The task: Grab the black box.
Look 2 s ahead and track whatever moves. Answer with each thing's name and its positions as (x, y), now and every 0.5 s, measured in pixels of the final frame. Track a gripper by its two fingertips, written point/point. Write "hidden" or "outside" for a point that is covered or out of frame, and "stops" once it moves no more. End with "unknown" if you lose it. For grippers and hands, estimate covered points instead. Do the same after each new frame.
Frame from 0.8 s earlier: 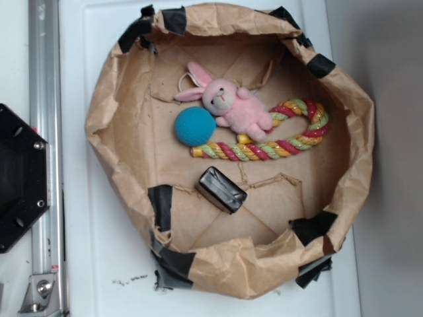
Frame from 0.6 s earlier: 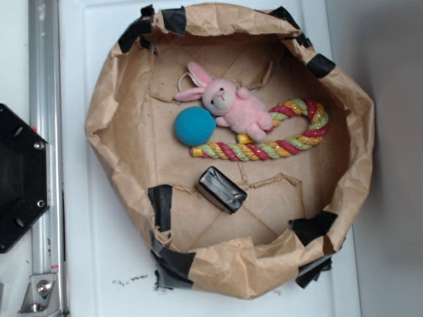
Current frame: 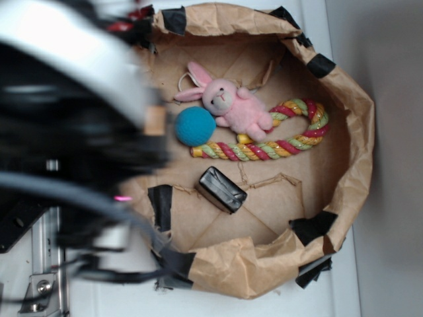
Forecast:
black robot gripper: (99, 116)/(159, 129) (212, 121)/(268, 137) (208, 130)/(261, 149) (205, 140)/(254, 161) (202, 145)/(250, 168)

